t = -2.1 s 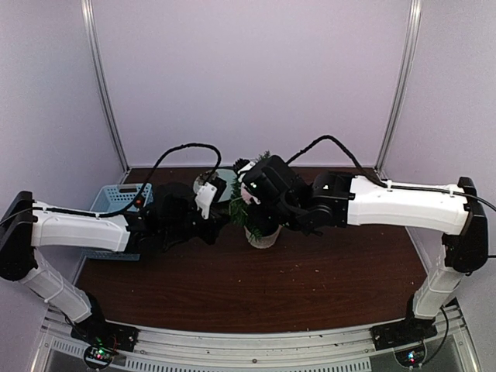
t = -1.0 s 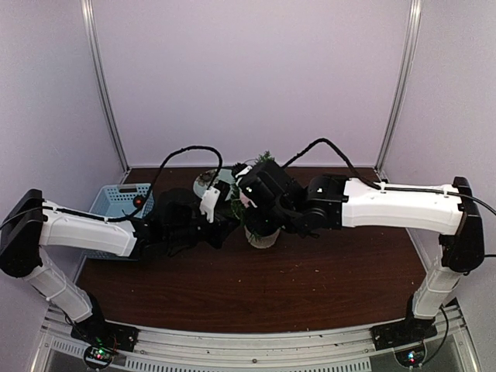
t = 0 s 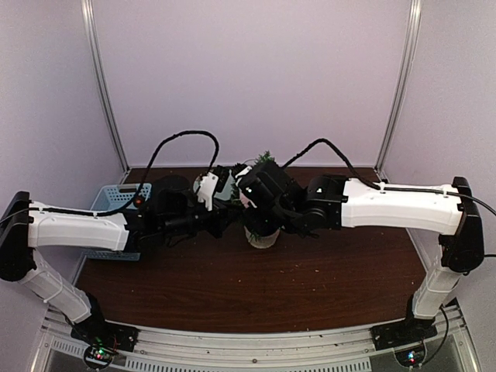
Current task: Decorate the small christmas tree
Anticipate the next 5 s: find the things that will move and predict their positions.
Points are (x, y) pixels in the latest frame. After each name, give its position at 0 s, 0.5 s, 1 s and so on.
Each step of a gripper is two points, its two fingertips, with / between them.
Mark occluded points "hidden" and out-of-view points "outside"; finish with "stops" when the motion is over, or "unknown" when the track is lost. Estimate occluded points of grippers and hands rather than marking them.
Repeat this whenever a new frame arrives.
pink pom-pom ornament: (250, 198) (250, 198) (250, 198) (250, 198) (250, 198) (250, 198) (250, 199) (251, 200) (252, 200) (252, 200) (240, 208)
robot's left gripper: (242, 209)/(242, 209) (237, 205)/(237, 205) (236, 198)/(236, 198) (233, 194)/(233, 194) (227, 194)/(227, 194) (224, 193)/(224, 193) (222, 197)/(222, 197) stops

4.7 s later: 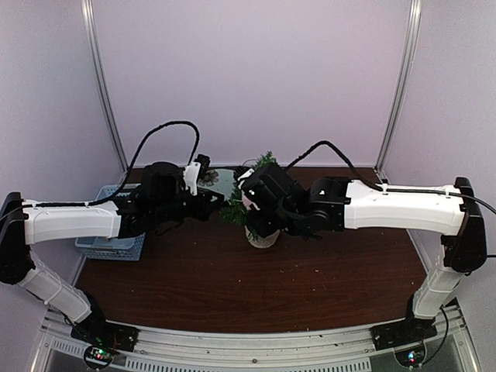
pink pom-pom ornament: (252, 200) (232, 213) (228, 221) (229, 226) stops
robot's left gripper: (223, 198)/(223, 198) (223, 198)/(223, 198) (223, 199)/(223, 199) (221, 198)/(226, 200) (196, 193)/(209, 195) (146, 205)/(161, 199) (109, 215)/(122, 206) (111, 223)/(123, 217) (132, 211)/(142, 206) (141, 209)/(152, 205) (148, 215)/(158, 211)
robot's right gripper: (258, 208)/(260, 206) (252, 211)/(265, 201) (250, 210)/(263, 199) (252, 204)/(269, 191) (265, 197)/(285, 184) (318, 188)/(334, 186) (318, 190)/(333, 190) (314, 193)/(329, 192) (311, 196)/(323, 198) (292, 209)/(298, 213) (282, 208)/(286, 212)

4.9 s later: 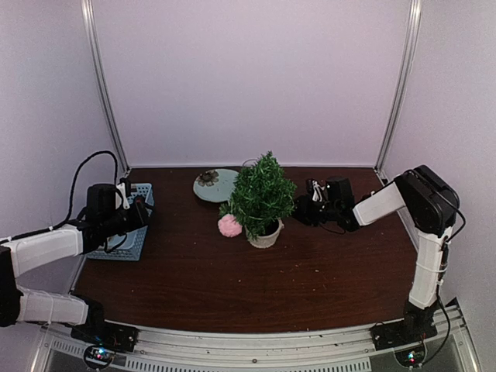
pink pom-pom ornament: (229, 226) (229, 226) (226, 224) (218, 217) (214, 210) hidden hidden hidden hidden hidden hidden
small potted green tree: (261, 201) (261, 201) (260, 202) (255, 203) (249, 205) (244, 206) (242, 206) (249, 205) (261, 203) (263, 202) (258, 204)
robot's left gripper: (146, 214)/(156, 210) (160, 225)/(169, 223) (164, 232)/(172, 230) (166, 238)/(174, 236) (179, 246)/(187, 244) (194, 243)/(202, 241) (211, 236)/(219, 233) (228, 228)/(234, 226) (246, 225)/(250, 224) (249, 224)/(254, 222) (224, 222)/(234, 218)
robot's right gripper: (284, 208)/(288, 212) (277, 211)/(280, 214) (277, 218)/(279, 220) (275, 228)/(276, 230) (268, 233)/(269, 235) (259, 240)/(261, 242) (274, 228)/(276, 229) (278, 230)/(280, 232) (279, 225)/(283, 228) (280, 227)/(283, 230) (278, 230)/(281, 233)

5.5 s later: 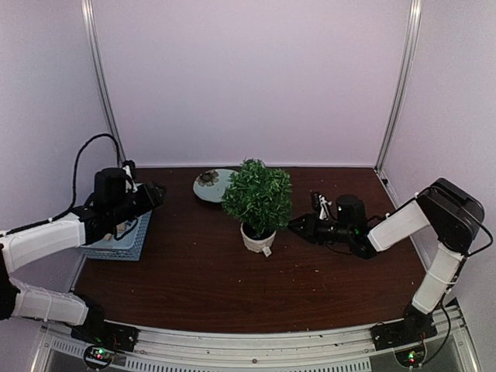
beige fabric bow: (112, 229) (112, 229) (112, 229) (112, 227) (117, 220) (149, 188) (208, 187) (229, 182) (237, 181) (258, 187) (253, 219)
robot's left gripper: (150, 197)/(165, 189) (108, 216)/(124, 209) (102, 230)/(116, 226) (109, 229)/(115, 226) (116, 217)/(116, 217) (150, 187)/(150, 187) (212, 185)/(212, 185) (232, 180)/(232, 180) (237, 180)/(237, 180) (205, 166)/(221, 173) (235, 208)/(242, 231)
robot's right gripper: (287, 225)/(290, 228) (306, 209)/(313, 209) (312, 210)/(319, 210) (310, 207)/(318, 207) (309, 207)/(316, 207) (294, 198)/(301, 197) (260, 190)/(269, 183) (240, 203)/(251, 194) (245, 186)/(245, 186) (268, 187)/(268, 187) (264, 217)/(264, 217)

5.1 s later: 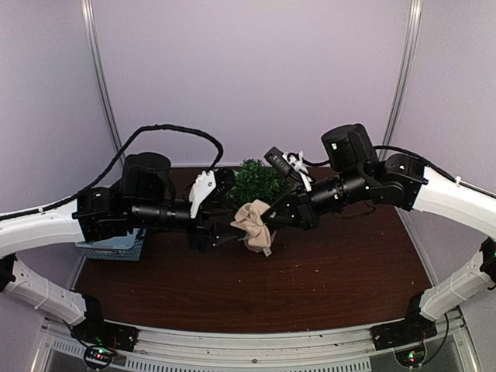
beige fabric bow: (252, 224) (251, 233) (239, 235) (227, 236) (227, 236) (229, 236) (230, 233) (228, 238) (228, 234) (229, 231) (232, 234)
robot's left gripper: (238, 210)/(244, 234) (252, 225)/(254, 235) (243, 237)/(243, 238) (222, 230)/(222, 230) (227, 232)/(227, 232) (229, 232)/(229, 232) (231, 231)/(231, 231) (228, 236)/(228, 237) (227, 230)/(227, 230) stops
robot's right gripper: (263, 219)/(263, 219) (258, 230)/(258, 230) (270, 226)/(273, 210) (270, 241)/(268, 218) (259, 274)/(254, 251) (254, 268)/(251, 253) (252, 259)/(252, 259) (262, 246)/(262, 246) (258, 265)/(255, 245) (249, 259)/(248, 247) (251, 243)/(251, 243)

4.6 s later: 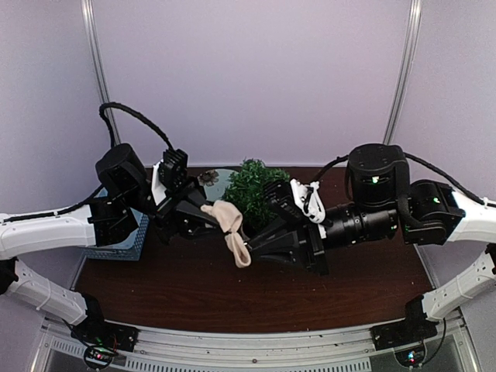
beige fabric bow: (229, 231) (233, 235) (237, 236) (233, 215) (228, 187) (228, 170) (233, 172) (235, 178) (232, 175) (231, 173) (235, 172)
robot's left gripper: (229, 228)/(229, 228) (230, 231)/(230, 231) (235, 234)/(234, 234) (236, 223)/(236, 223) (226, 178)/(226, 178) (227, 168)/(227, 168) (229, 166)/(229, 166) (232, 176)/(232, 176) (226, 170)/(228, 168) (226, 171)/(226, 171) (229, 167)/(229, 167)
robot's right gripper: (248, 255)/(248, 248) (254, 240)/(254, 240) (258, 228)/(258, 228) (257, 225)/(258, 221) (288, 215)/(300, 189) (306, 199)/(320, 179) (305, 200)/(318, 180) (304, 201)/(317, 180) stops

